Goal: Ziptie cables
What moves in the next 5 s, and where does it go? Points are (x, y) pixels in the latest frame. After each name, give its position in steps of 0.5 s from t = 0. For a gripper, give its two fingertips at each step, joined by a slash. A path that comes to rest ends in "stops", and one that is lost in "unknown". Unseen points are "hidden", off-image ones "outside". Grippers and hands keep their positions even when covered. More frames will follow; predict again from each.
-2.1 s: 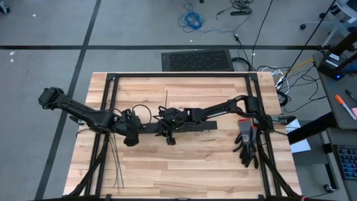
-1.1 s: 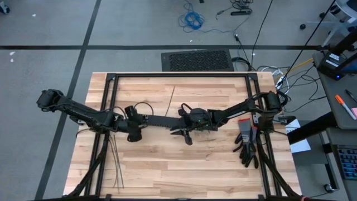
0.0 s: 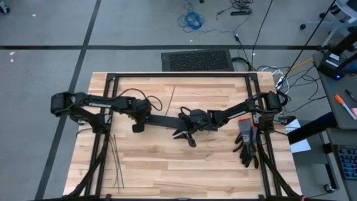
black slotted cable duct: (180, 123) (182, 122) (186, 122) (190, 121) (193, 121) (192, 122) (191, 122) (191, 122) (196, 124) (197, 131) (198, 131)
black zip tie: (169, 106) (173, 106) (174, 106) (175, 107) (176, 108) (175, 108) (175, 108) (175, 108) (180, 110) (184, 114) (184, 114)
robot's left gripper: (142, 113)/(143, 126) (147, 118)/(149, 127) (156, 127)/(157, 135) (158, 126)/(159, 135) (158, 127)/(159, 136) (158, 127)/(159, 135) (158, 127)/(159, 135) (159, 127)/(159, 135) (162, 126)/(163, 135) (163, 130)/(164, 139) (164, 128)/(165, 137)
robot's right gripper: (173, 138)/(172, 135) (174, 138)/(174, 135) (173, 135)/(173, 132) (167, 128)/(167, 128) (167, 127)/(167, 127) (166, 128)/(166, 128) (165, 129)/(165, 129) (163, 129)/(163, 129) (163, 131)/(163, 128) (170, 132)/(170, 130) (173, 132)/(173, 132)

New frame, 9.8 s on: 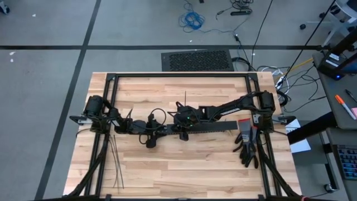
black slotted cable duct: (200, 127) (198, 128) (197, 128) (194, 129) stops
robot's left gripper: (165, 128)/(166, 136) (165, 128)/(166, 136) (166, 128)/(166, 136) (166, 128)/(166, 136) (166, 128)/(166, 136) (167, 127)/(167, 136) (167, 127)/(167, 136) (168, 129)/(168, 138) (165, 128)/(164, 139) (157, 125)/(157, 137) (158, 124)/(158, 136)

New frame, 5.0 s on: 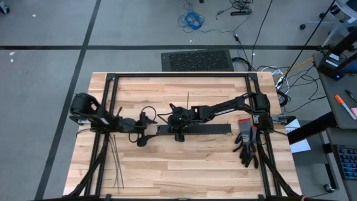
robot's right gripper: (169, 130)/(169, 130) (169, 130)/(169, 130) (169, 131)/(169, 131) (169, 132)/(169, 132) (166, 129)/(166, 129) (165, 125)/(165, 123) (166, 128)/(166, 128) (164, 127)/(164, 127) (162, 127)/(162, 127) stops

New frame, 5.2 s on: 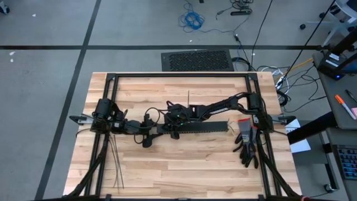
robot's right gripper: (162, 127)/(162, 127) (165, 128)/(165, 128) (170, 127)/(170, 127) (169, 125)/(169, 125) (157, 129)/(157, 129) (155, 131)/(155, 131) (155, 129)/(155, 129) (151, 128)/(151, 128) (154, 129)/(154, 129) (161, 127)/(161, 127) (163, 125)/(163, 125)

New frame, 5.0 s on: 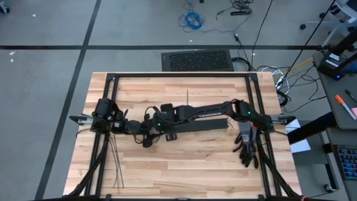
black slotted cable duct: (192, 126) (187, 126) (187, 131) (187, 129) (187, 128) (187, 128) (187, 127) (187, 127) (187, 127) (181, 127) (171, 128)
black zip tie: (187, 110) (183, 110) (183, 114) (183, 112) (184, 111) (184, 111) (184, 111) (184, 111) (184, 111) (178, 111) (169, 111)
robot's left gripper: (162, 127)/(162, 135) (156, 127)/(157, 135) (157, 131)/(157, 139) (157, 130)/(158, 140) (155, 133)/(155, 142) (157, 122)/(157, 133) (166, 112)/(167, 124) (184, 106)/(185, 118) (195, 108)/(197, 119) (189, 109)/(191, 120) (188, 110)/(190, 121)
robot's right gripper: (163, 125)/(163, 125) (173, 112)/(173, 112) (173, 107)/(173, 107) (175, 105)/(175, 105) (185, 99)/(185, 99) (203, 106)/(203, 106) (205, 114)/(205, 114) (227, 115)/(227, 115) (227, 126)/(227, 126) (216, 125)/(216, 125) (208, 123)/(208, 123)

